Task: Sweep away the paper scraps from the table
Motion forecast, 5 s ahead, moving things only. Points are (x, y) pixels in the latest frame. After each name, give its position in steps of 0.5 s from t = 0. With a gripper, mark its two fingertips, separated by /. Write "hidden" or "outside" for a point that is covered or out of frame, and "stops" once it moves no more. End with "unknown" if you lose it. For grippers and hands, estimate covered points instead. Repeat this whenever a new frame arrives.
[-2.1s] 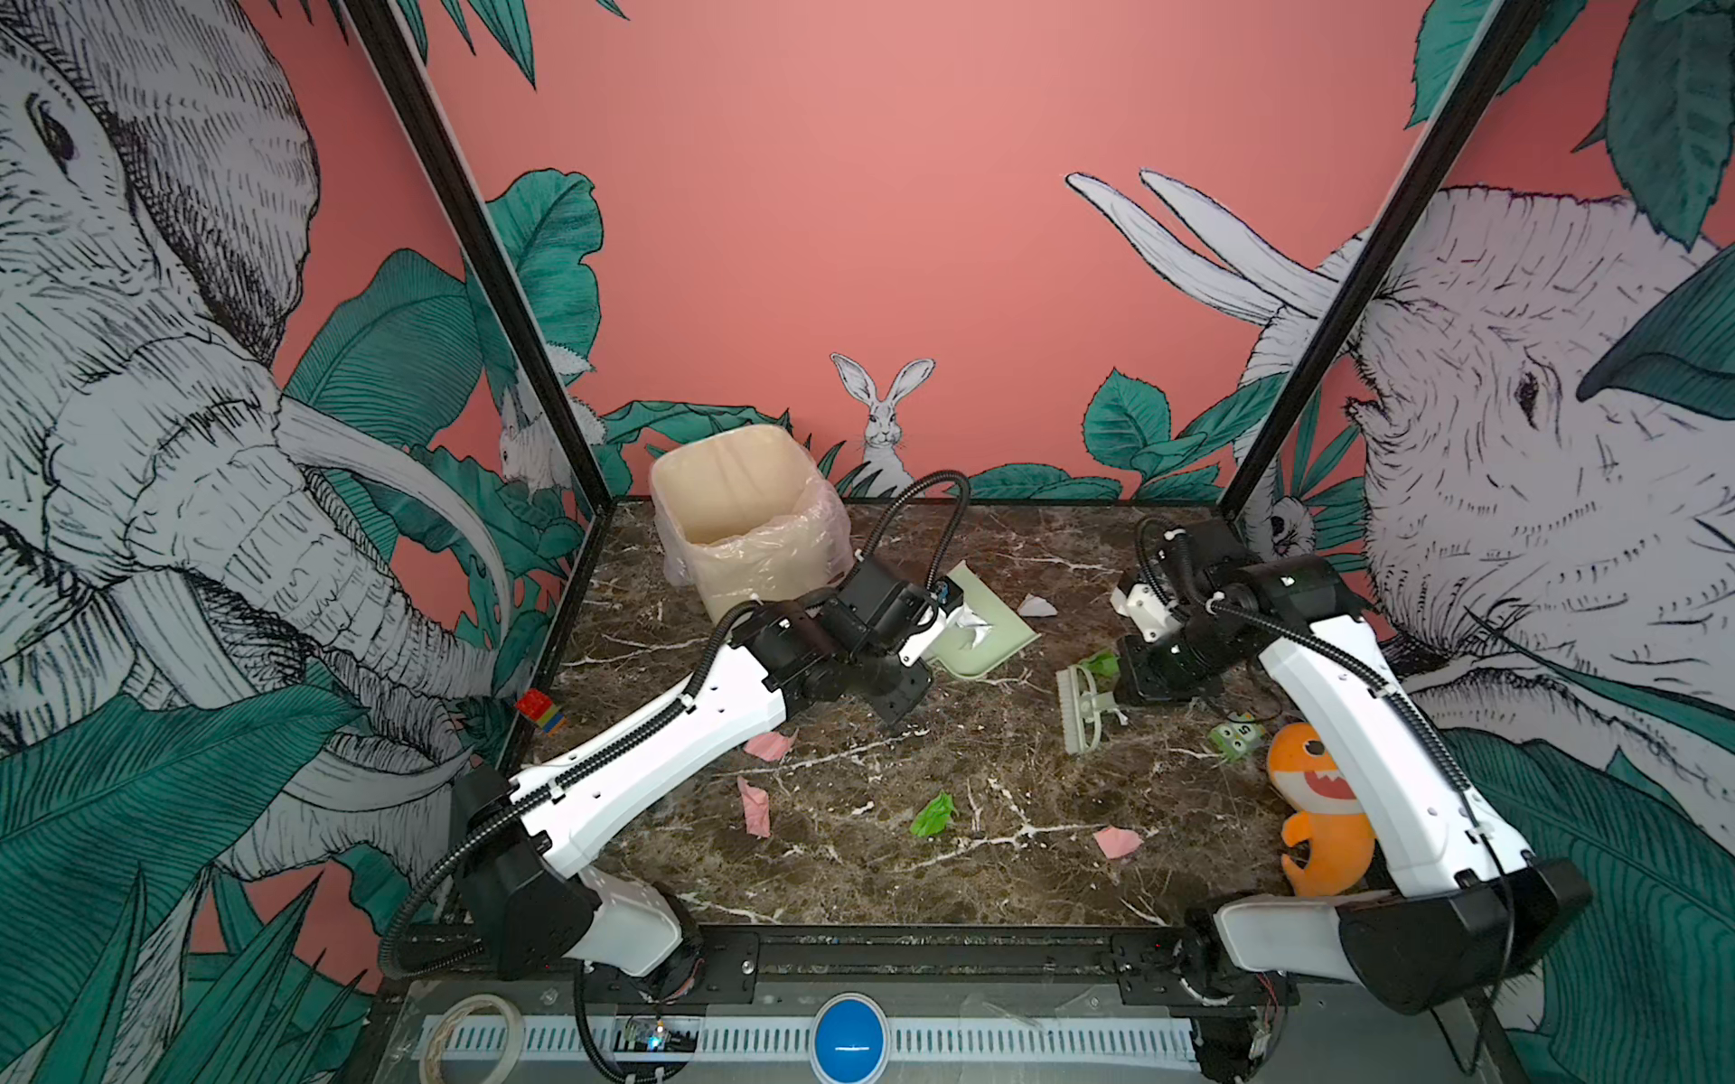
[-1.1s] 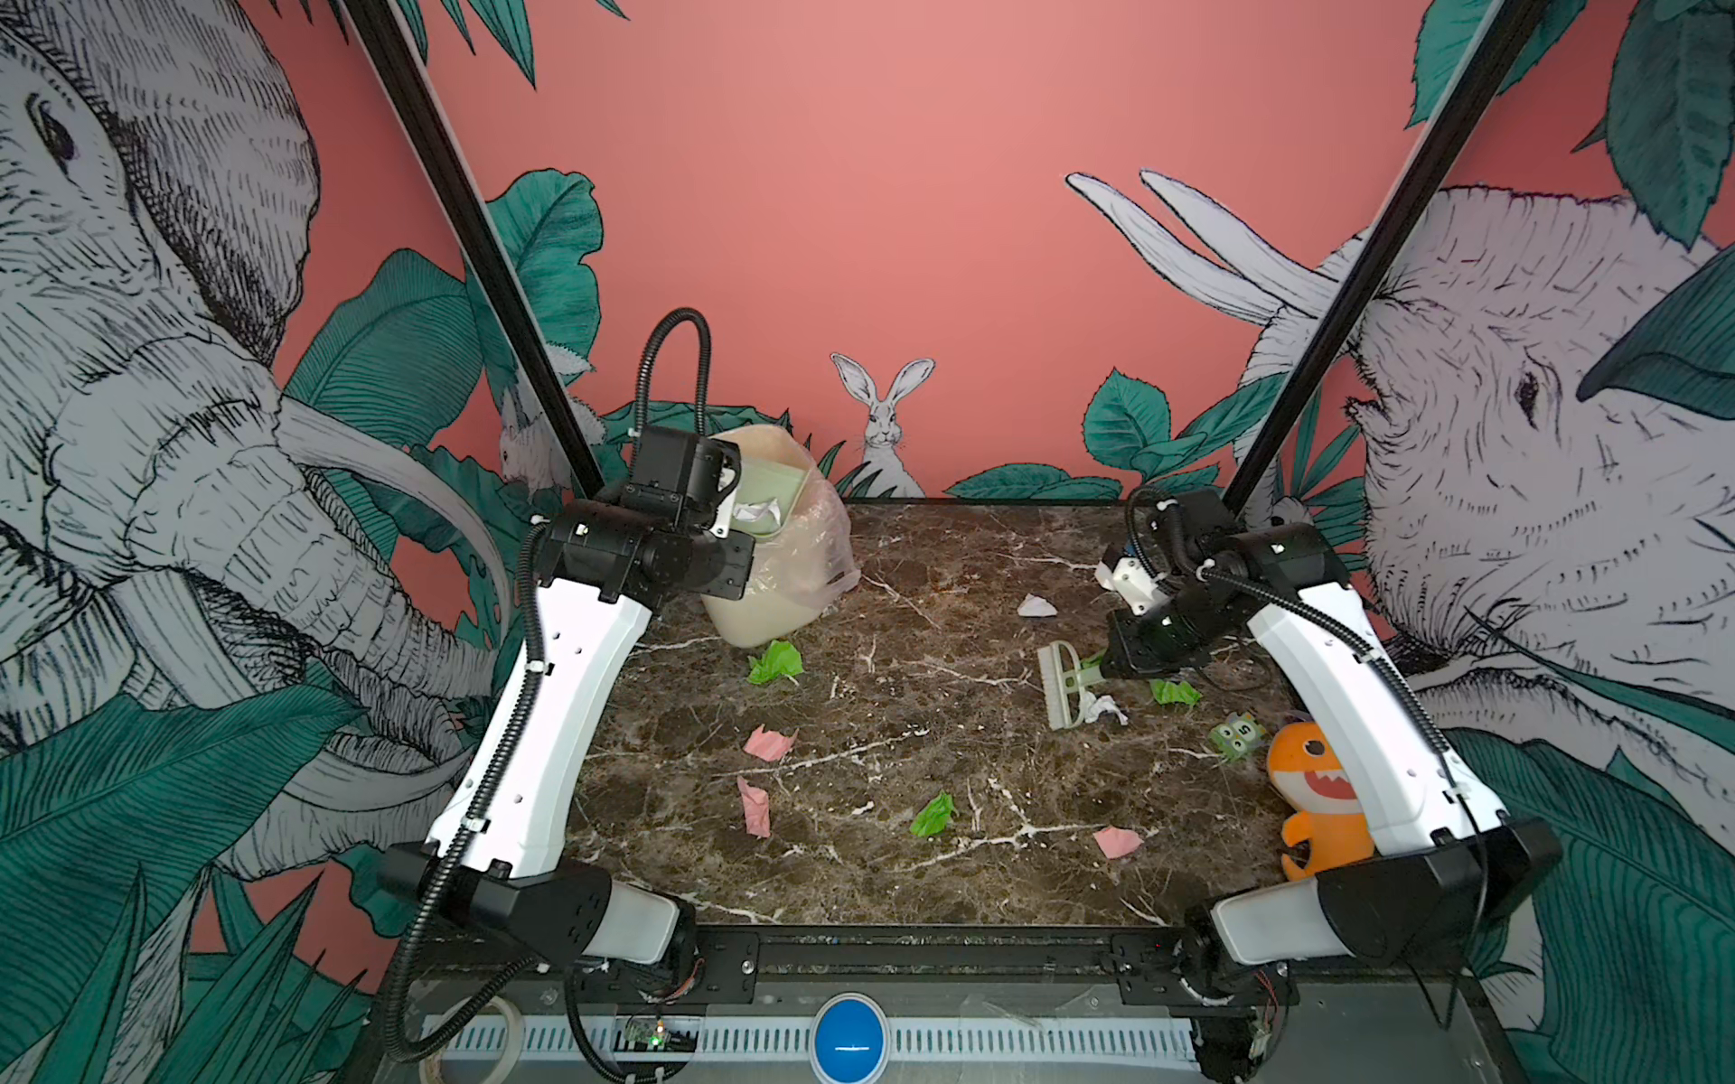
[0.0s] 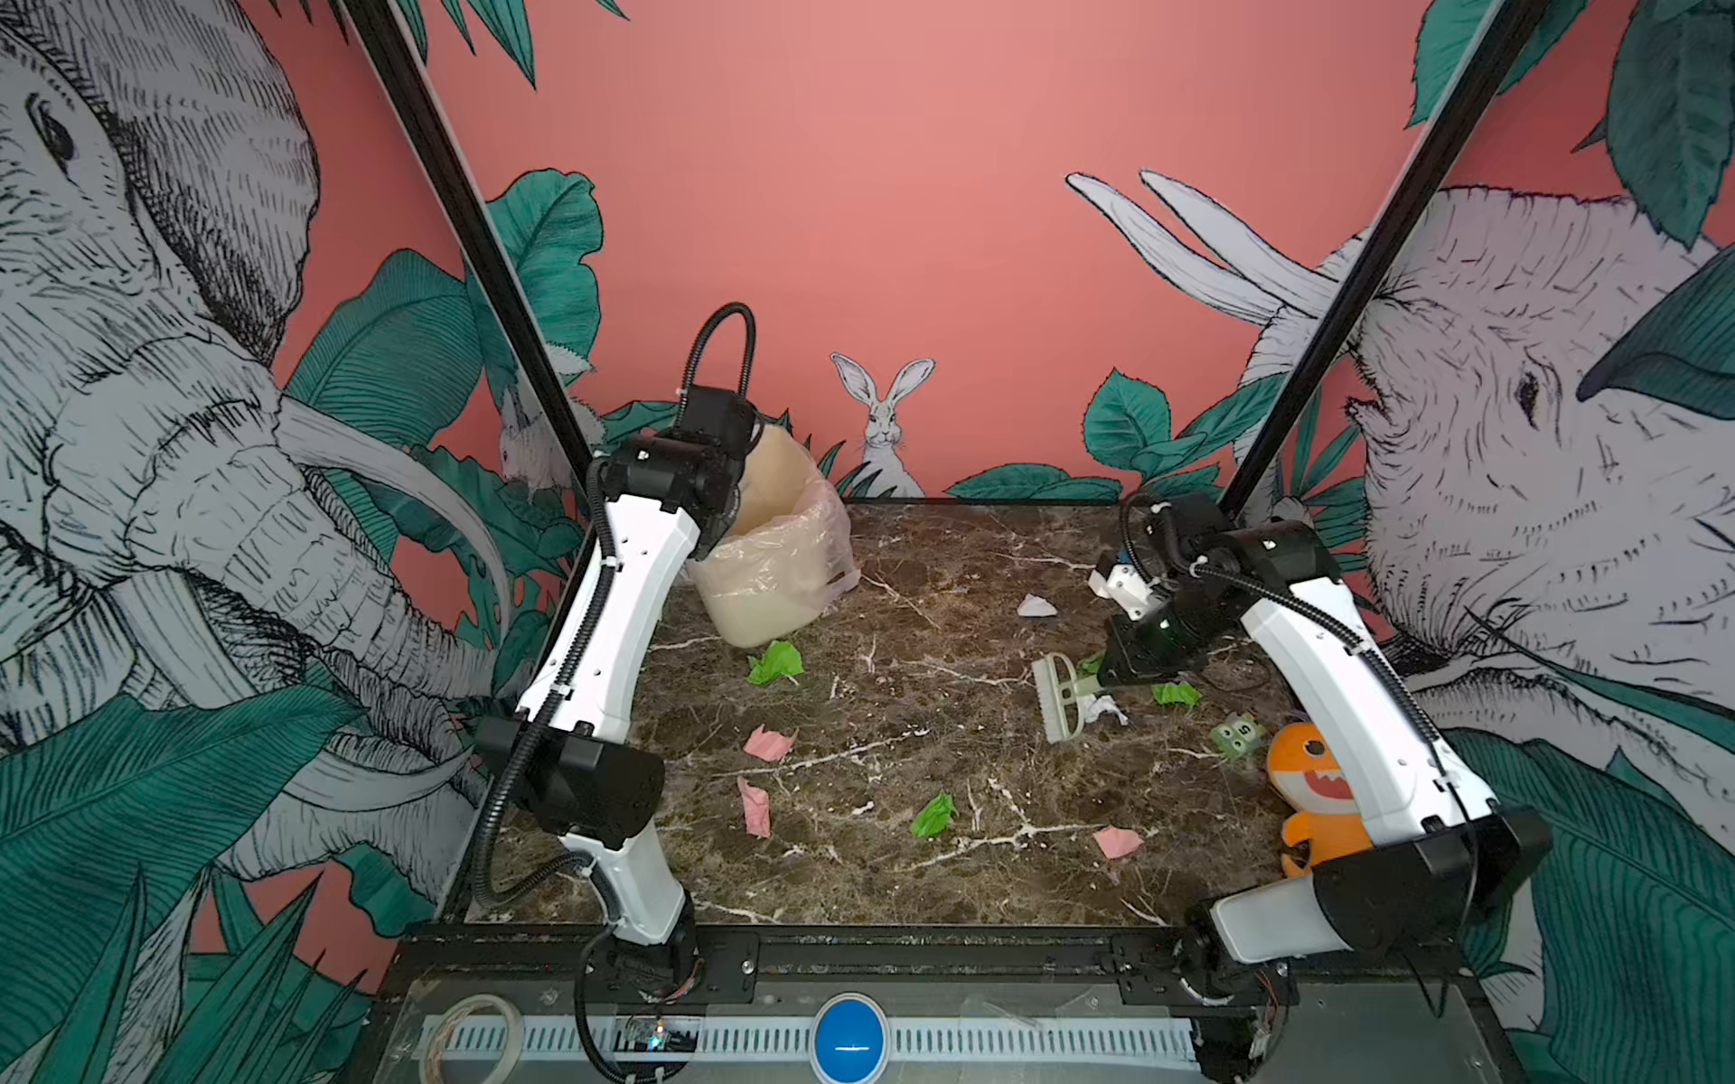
pale green dustpan: (705, 472) (705, 461) (743, 463) (784, 451) (826, 438) (878, 466) (973, 656) (1012, 750) (1018, 790) (1016, 808) (1014, 823)
pale green hand brush: (1068, 694) (1065, 696) (1063, 699) (1074, 701) (1086, 703) (1105, 711) (1153, 742) (1173, 770) (1175, 801) (1163, 813) (1144, 813)
robot's left gripper: (658, 512)/(668, 519) (674, 491)/(679, 501) (693, 480)/(695, 491) (687, 473)/(689, 484) (699, 449)/(705, 460) (834, 511)/(842, 522) (918, 670)/(924, 680) (948, 760)/(952, 771) (961, 792)/(964, 803) (951, 806)/(954, 818) (955, 818)/(958, 830)
robot's right gripper: (1101, 680)/(1104, 680) (1098, 683)/(1101, 682) (1094, 685)/(1097, 685) (1094, 685)/(1097, 685) (1098, 685)/(1101, 684) (1130, 703)/(1133, 703) (1174, 744)/(1177, 744) (1186, 770)/(1190, 770) (1189, 796)/(1193, 796) (1171, 811)/(1174, 811) (1152, 810)/(1155, 810)

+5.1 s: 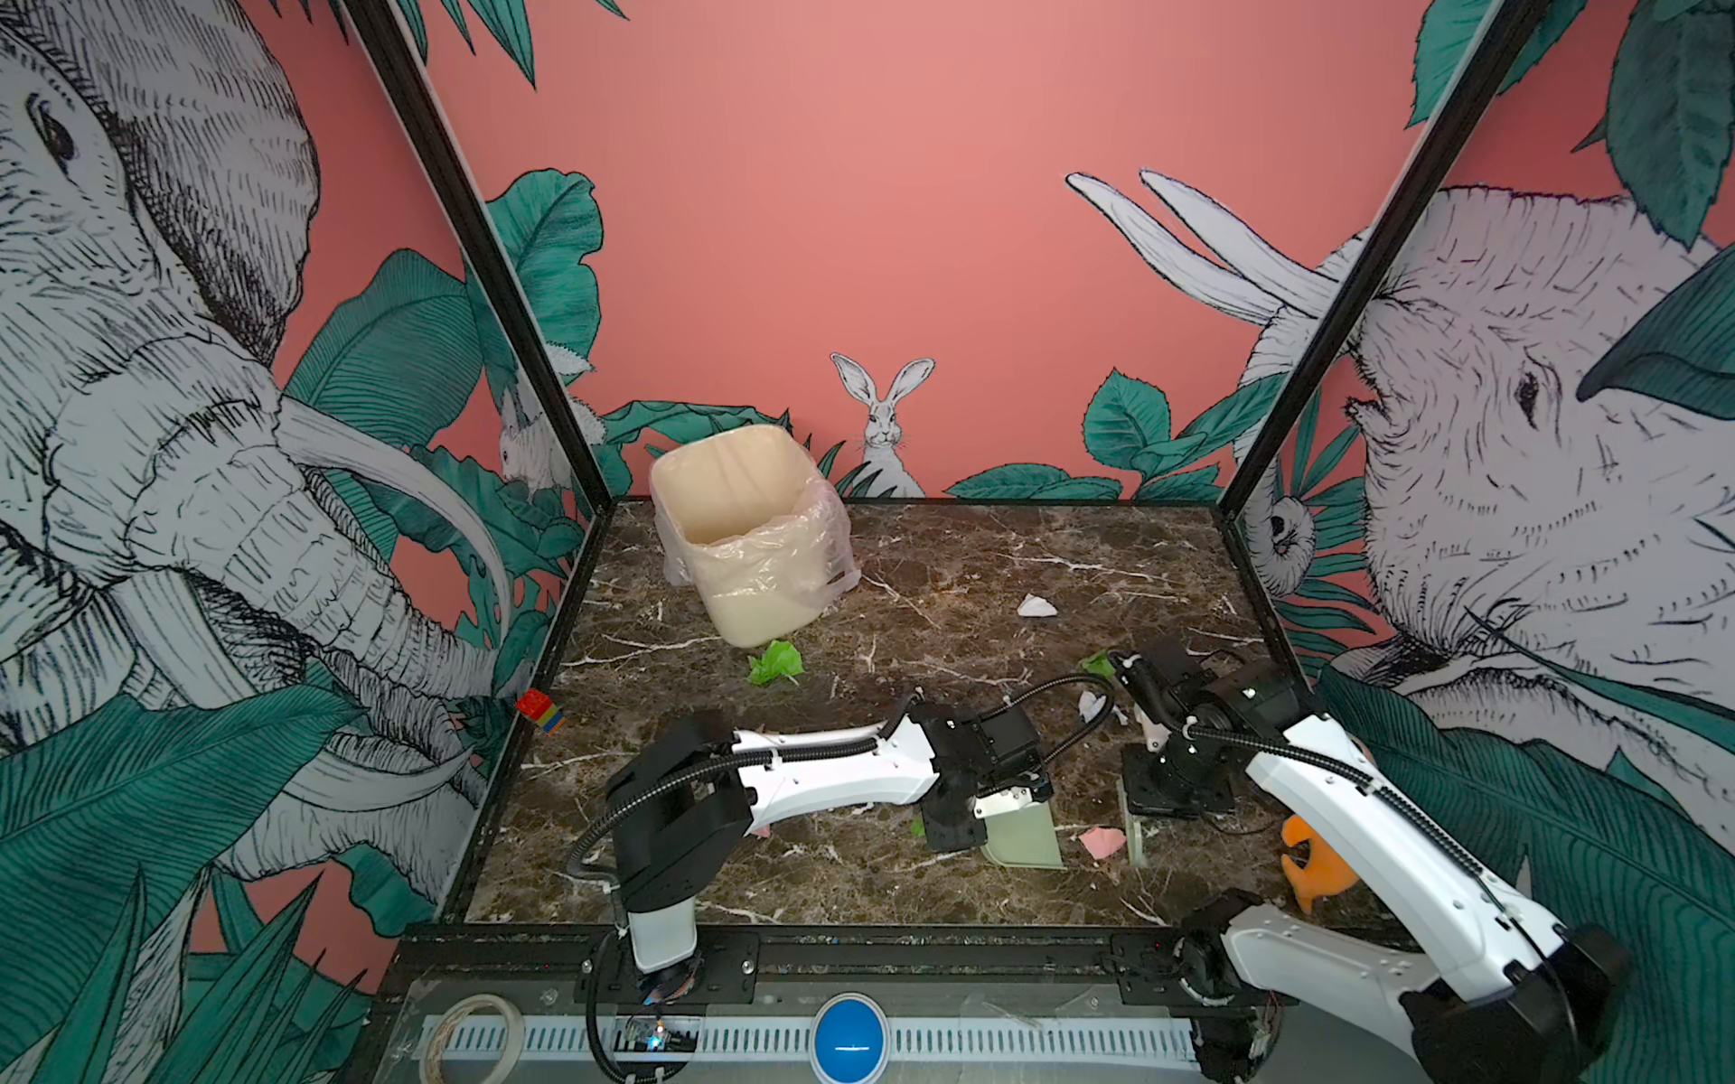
pale green dustpan: (1014, 827) (1017, 827) (1017, 829) (1017, 829) (1018, 821) (1015, 773) (980, 679) (910, 597) (806, 531) (723, 483) (694, 467)
pale green hand brush: (1139, 813) (1141, 806) (1123, 817) (1086, 801) (1093, 781) (1122, 754) (1117, 752) (1107, 742) (1101, 741) stops
pink paper scrap: (1103, 843) (1084, 846) (1075, 843) (1043, 838) (1027, 831) (1027, 783) (995, 692) (924, 610) (822, 541) (737, 493) (702, 480)
robot's left gripper: (956, 819)/(959, 831) (956, 820)/(959, 832) (956, 822)/(959, 834) (956, 822)/(959, 834) (956, 819)/(959, 831) (957, 777)/(962, 788) (922, 714)/(929, 723) (858, 635)/(867, 641) (764, 575)/(775, 579) (675, 543)/(687, 544) (646, 513)/(658, 517)
robot's right gripper: (1145, 808)/(1149, 808) (1157, 802)/(1161, 802) (1140, 813)/(1144, 813) (1093, 793)/(1097, 794) (1111, 782)/(1114, 783) (1155, 757)/(1158, 758) (1143, 751)/(1146, 752) (1132, 743)/(1135, 745) stops

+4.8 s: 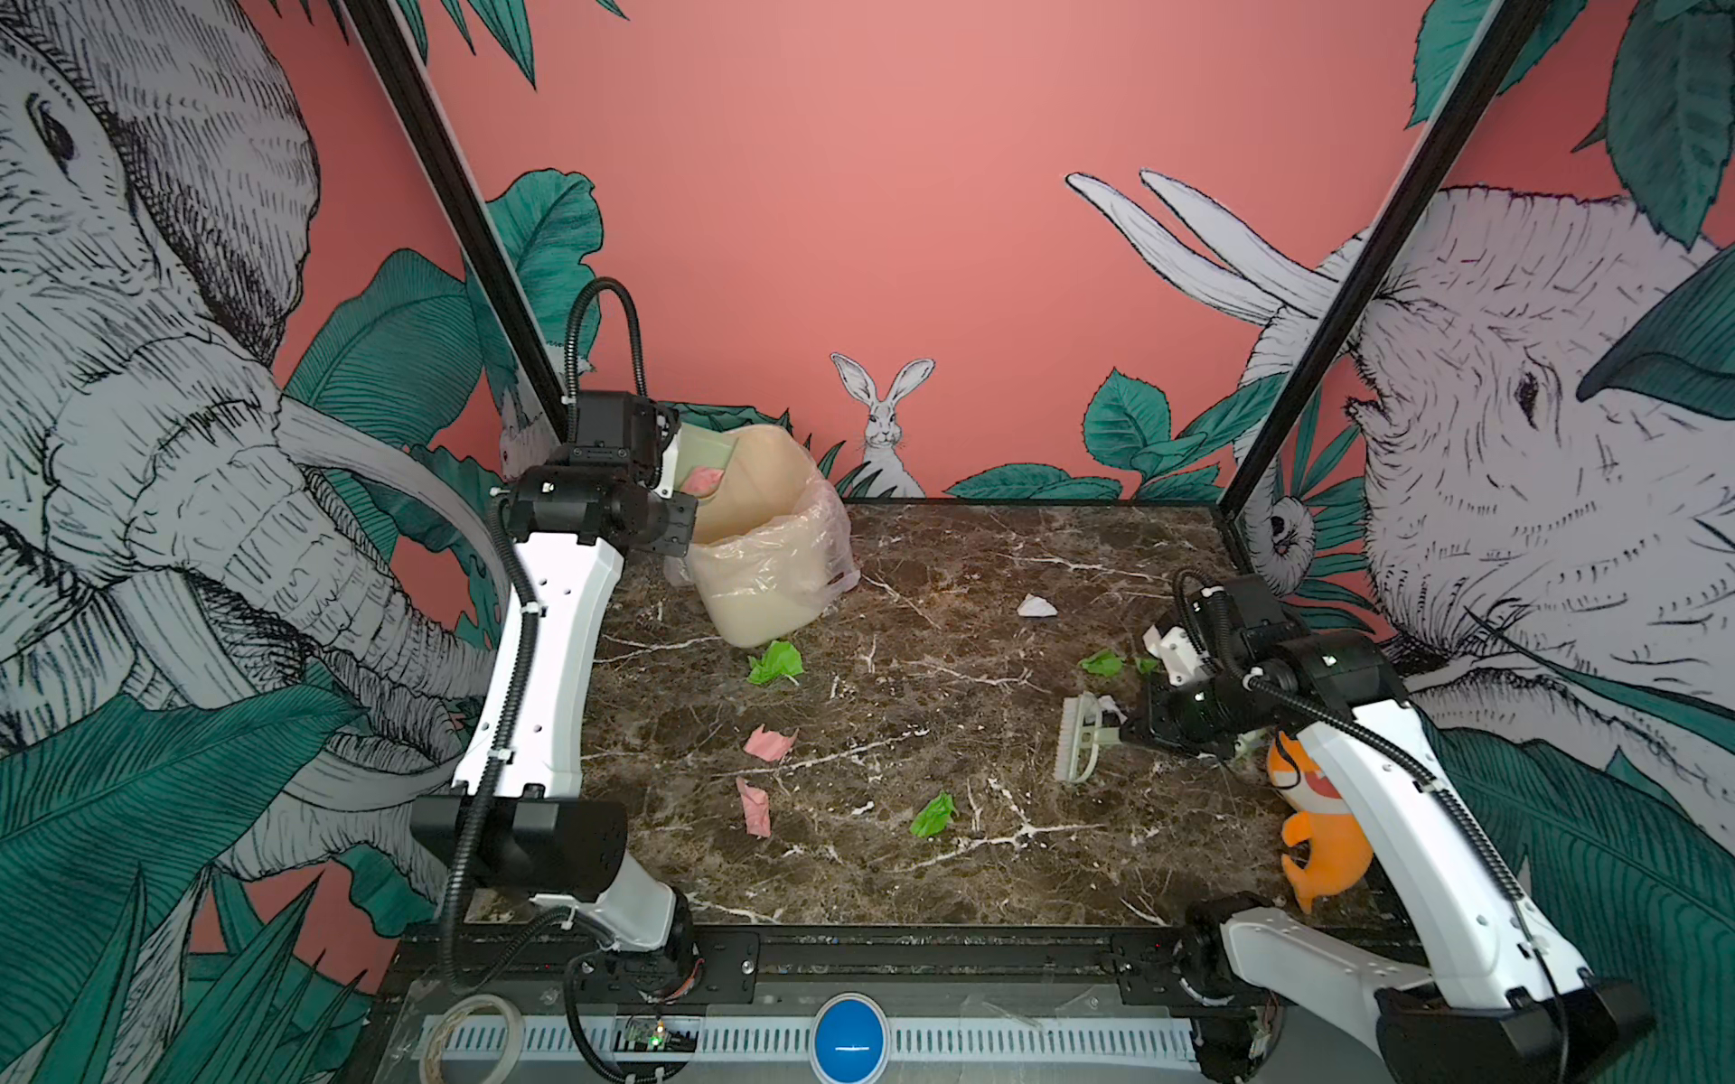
pale green dustpan: (691, 469) (698, 465) (705, 461) (729, 461) (732, 458) (820, 415) (935, 538) (976, 653) (979, 692) (971, 713) (971, 724)
pale green hand brush: (1095, 737) (1090, 738) (1084, 740) (1082, 743) (1079, 745) (1122, 725) (1158, 721) (1149, 721) (1141, 718) (1125, 710) (1079, 710)
twisted white paper scrap: (1101, 707) (1101, 707) (1101, 707) (1101, 707) (1101, 707) (1101, 707) (1101, 707) (1101, 707) (1098, 706) (1090, 702) (1036, 694)
robot's left gripper: (654, 519)/(666, 521) (658, 506)/(668, 513) (678, 494)/(684, 505) (682, 478)/(684, 489) (681, 476)/(684, 486) (750, 448)/(758, 458) (887, 577)/(894, 586) (923, 677)/(930, 685) (926, 714)/(933, 723) (920, 732)/(926, 740) (918, 741)/(924, 749)
robot's right gripper: (1123, 734)/(1126, 735) (1120, 730)/(1123, 731) (1116, 733)/(1120, 733) (1113, 735)/(1115, 736) (1111, 739)/(1114, 740) (1137, 725)/(1140, 725) (1178, 716)/(1182, 716) (1162, 702)/(1165, 701) (1157, 707)/(1160, 706) (1132, 700)/(1135, 699) (1089, 696)/(1092, 695)

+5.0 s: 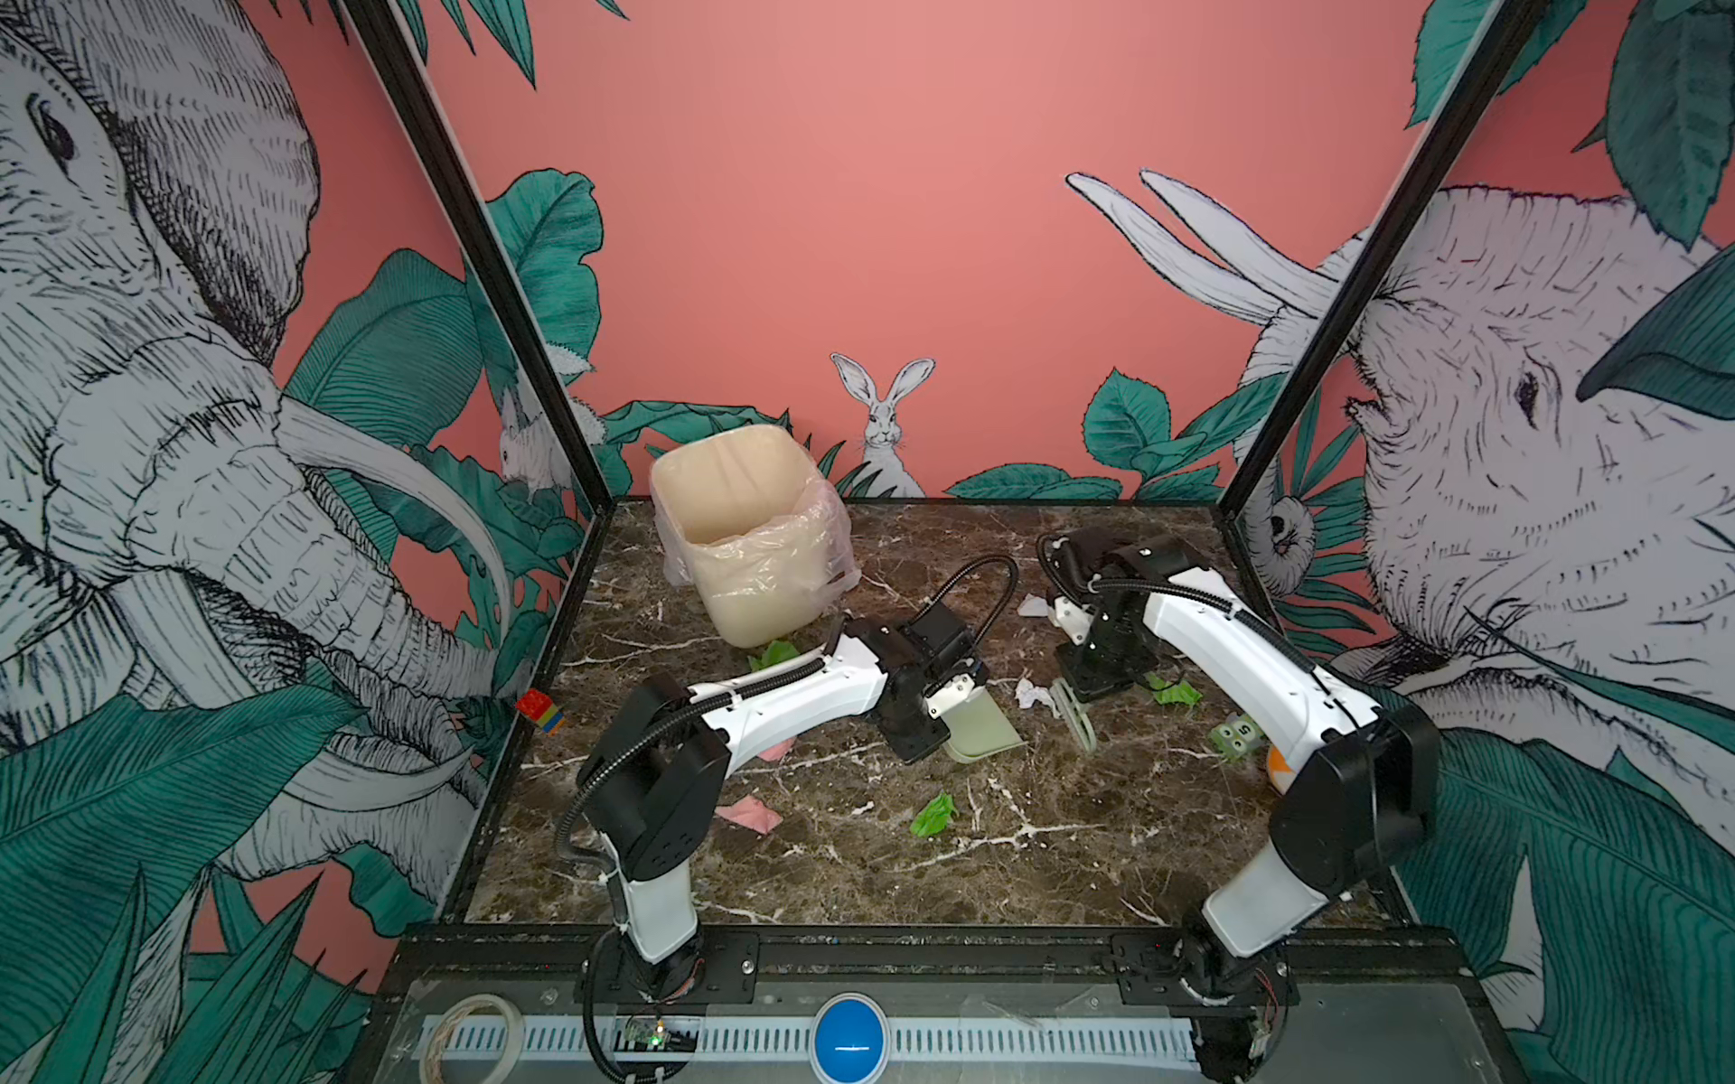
pale green dustpan: (971, 724) (971, 729) (975, 727) (976, 726) (978, 726) (979, 726) (979, 715) (908, 694) (862, 682) stops
pale green hand brush: (1079, 710) (1084, 694) (1075, 685) (1056, 689) (1028, 702) (1026, 707) (1043, 673) (1018, 677) (926, 670) (911, 695) (958, 726)
twisted white paper scrap: (1036, 694) (1033, 696) (1033, 696) (1029, 696) (1017, 707) hidden hidden (900, 715) (900, 715) (919, 718) (970, 729)
robot's left gripper: (918, 741)/(924, 749) (919, 745)/(926, 754) (924, 740)/(930, 749) (926, 741)/(932, 750) (926, 743)/(931, 752) (929, 741)/(934, 750) (928, 735)/(933, 744) (866, 731)/(873, 740) (797, 713)/(806, 720) stops
robot's right gripper: (1089, 696)/(1092, 695) (1089, 674)/(1092, 672) (1080, 665)/(1083, 664) (1064, 673)/(1067, 672) (1033, 687)/(1036, 685) (1031, 694)/(1033, 693) (1056, 666)/(1059, 665) (1052, 667)/(1055, 666) (940, 658)/(943, 659) (935, 689)/(937, 689) (1014, 712)/(1017, 713)

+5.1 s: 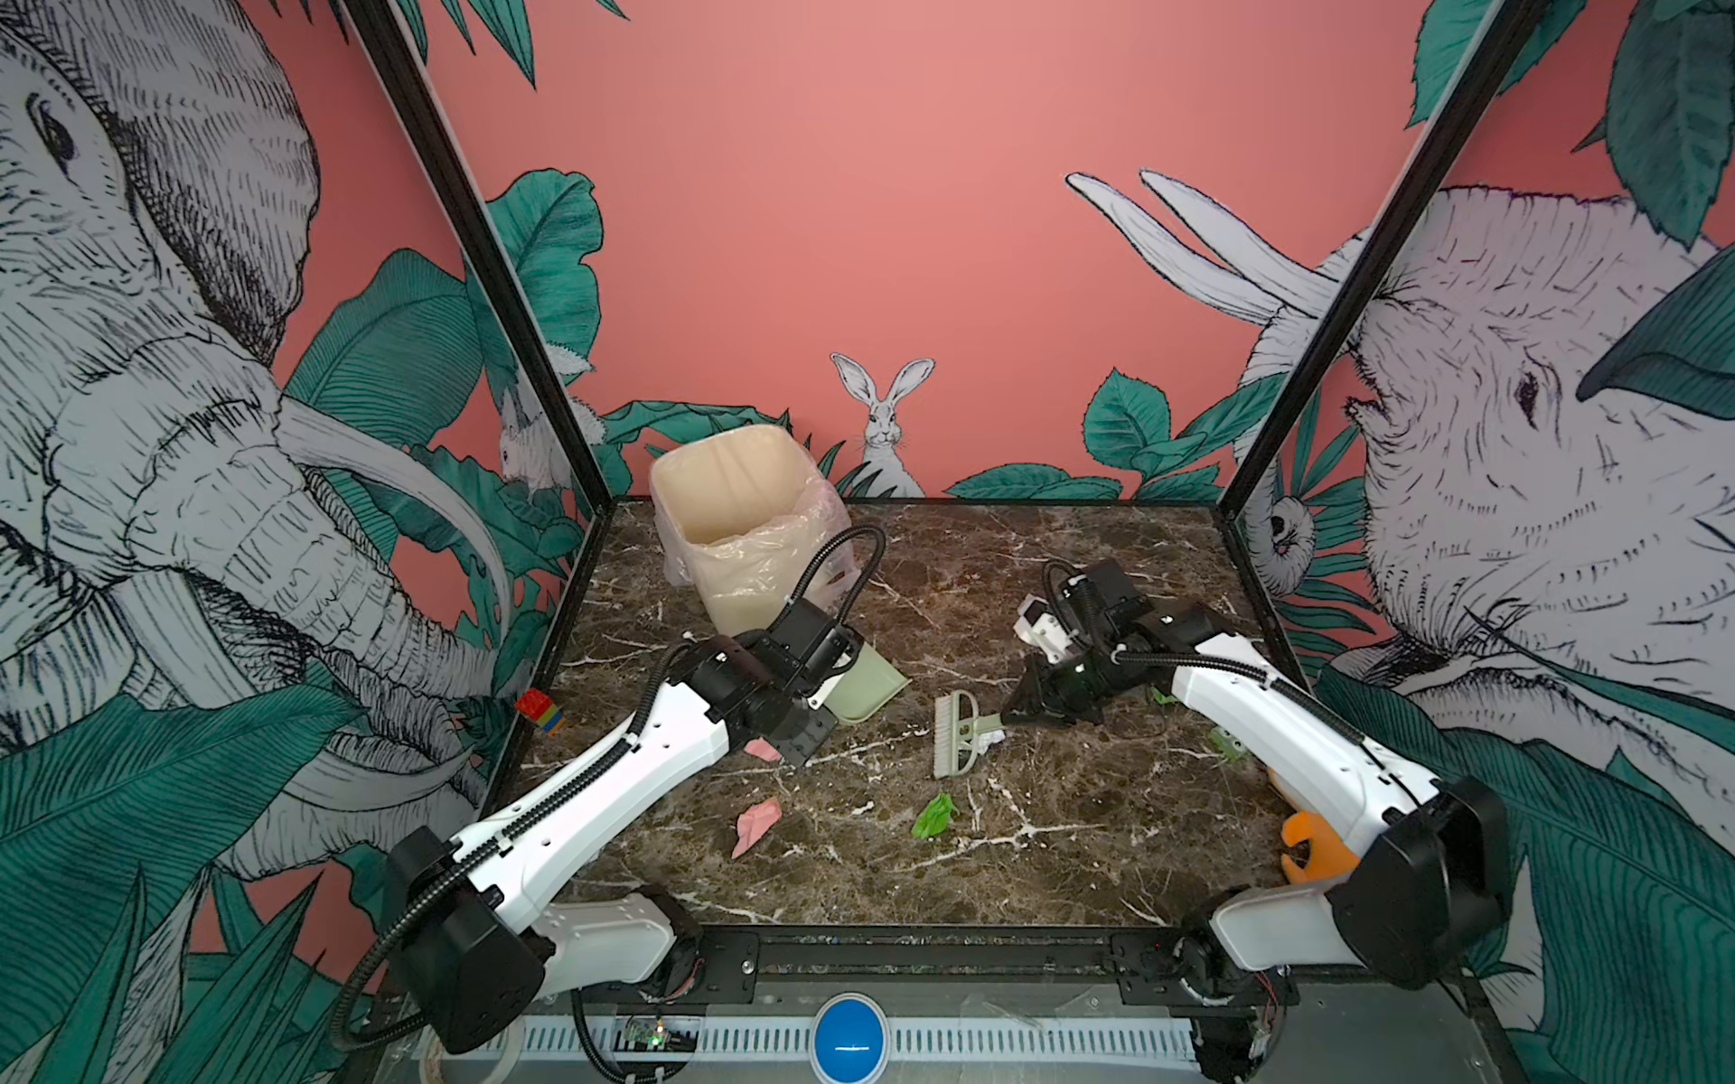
pale green dustpan: (854, 683) (854, 683) (857, 686) (868, 706) (910, 752) stops
pale green hand brush: (968, 732) (949, 816) (973, 783) (998, 715) (1042, 677) (1037, 681) (1019, 689) (1001, 698) (972, 711) stops
twisted white paper scrap: (981, 732) (979, 737) (979, 737) (997, 724) (1003, 718) (999, 718) (990, 718) (981, 718) (965, 746) (956, 759) (952, 764)
green paper scrap: (933, 816) (938, 816) (949, 783) (960, 731) (962, 721) (961, 721) (957, 721) (952, 721) (938, 735) (933, 744) (929, 747)
robot's left gripper: (797, 717)/(806, 725) (797, 717)/(805, 725) (800, 721)/(809, 728) (810, 734)/(819, 742) (854, 774)/(861, 782) (866, 778)/(873, 787) stops
robot's right gripper: (1003, 719)/(1006, 720) (983, 789)/(985, 789) (999, 761)/(1002, 760) (1016, 696)/(1019, 695) (1051, 661)/(1054, 659) (1050, 659)/(1052, 657) (1042, 669)/(1044, 667) (1013, 681)/(1015, 679) (978, 694)/(981, 692) stops

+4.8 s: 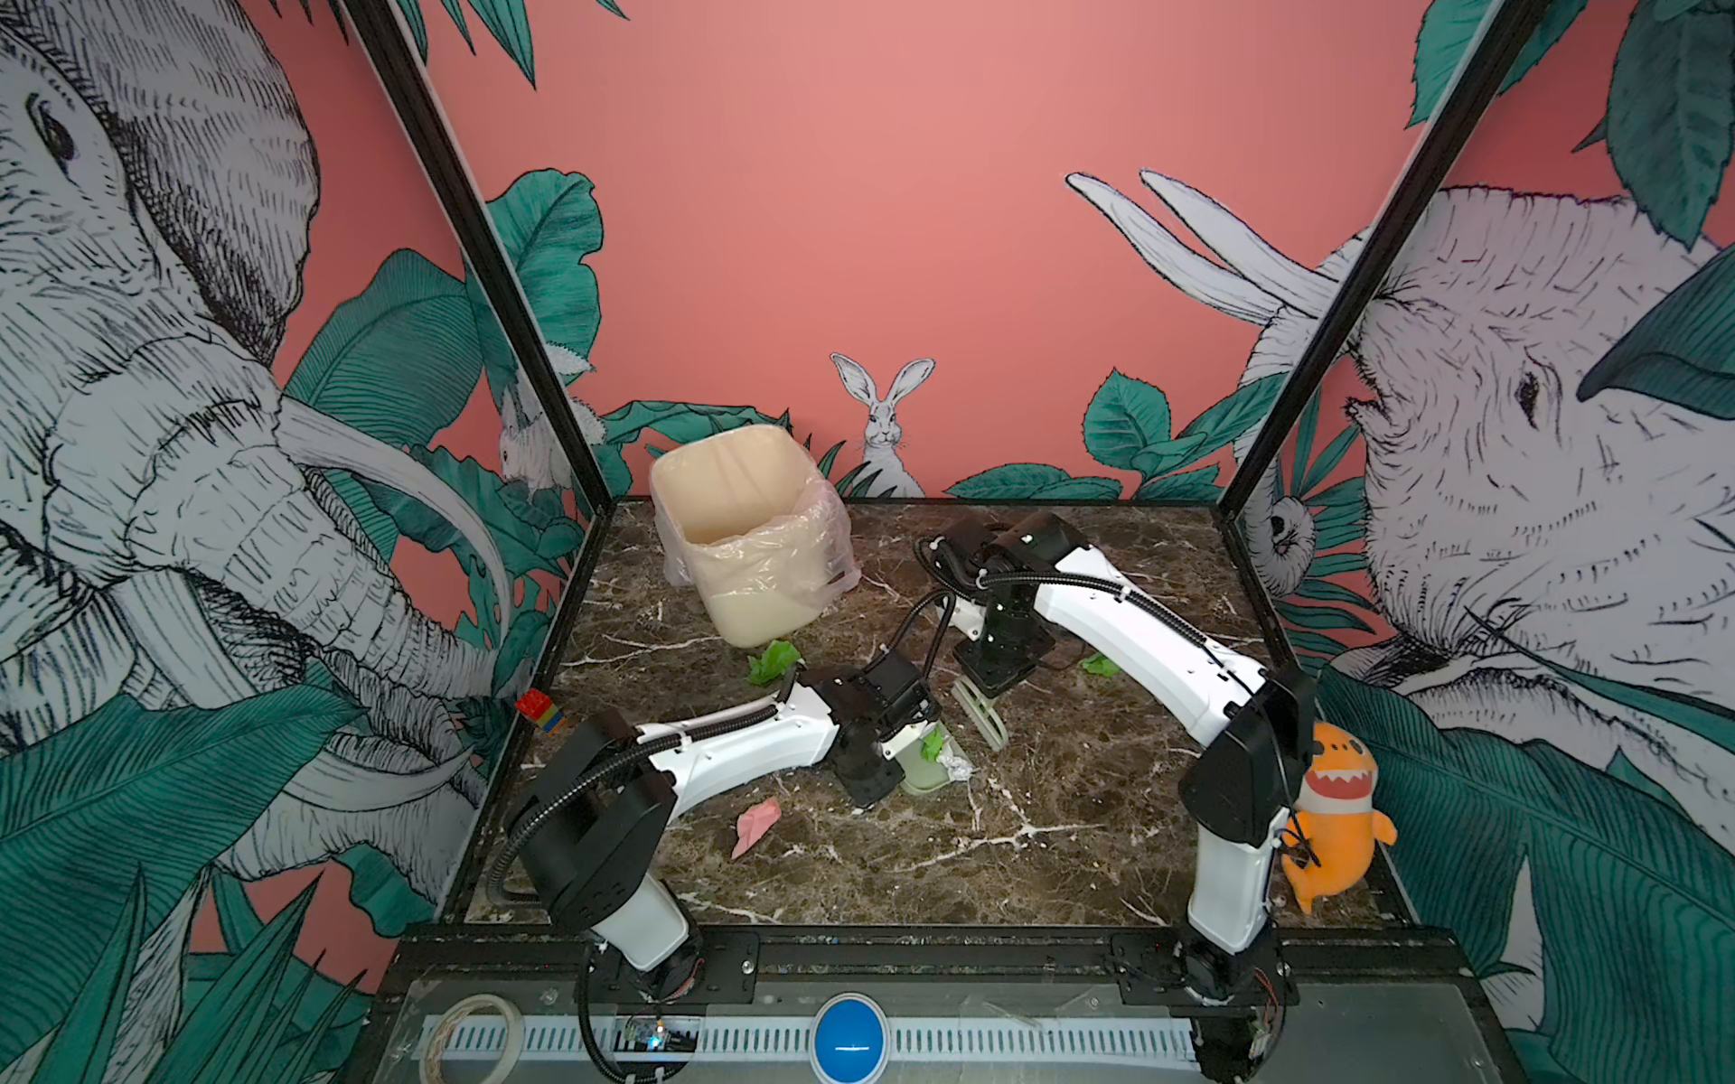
pale green dustpan: (919, 759) (919, 759) (919, 759) (927, 740) (921, 666) (890, 595) (812, 542) (714, 501) (692, 480) (699, 477) (714, 470)
pale green hand brush: (984, 710) (957, 718) (957, 721) (995, 672) (1034, 691) (1047, 698) stops
twisted white paper scrap: (954, 762) (949, 767) (938, 775) (941, 762) (937, 690) (908, 616) (831, 557) (735, 511) (707, 491) (726, 499) hidden
green paper scrap: (933, 745) (924, 751) (914, 756) (916, 743) (907, 675) (873, 605) (798, 553) (705, 512) (682, 491) hidden hidden
robot's left gripper: (871, 776)/(877, 785) (870, 778)/(876, 786) (872, 776)/(878, 784) (874, 766)/(881, 774) (869, 712)/(876, 719) (843, 642)/(853, 649) (763, 581)/(774, 585) (675, 551)/(687, 553) (644, 522)/(656, 526) (668, 515)/(678, 522) (666, 511)/(673, 520)
robot's right gripper: (991, 692)/(993, 690) (961, 702)/(964, 701) (962, 702)/(965, 700) (1013, 659)/(1016, 658) (1070, 684)/(1073, 684) stops

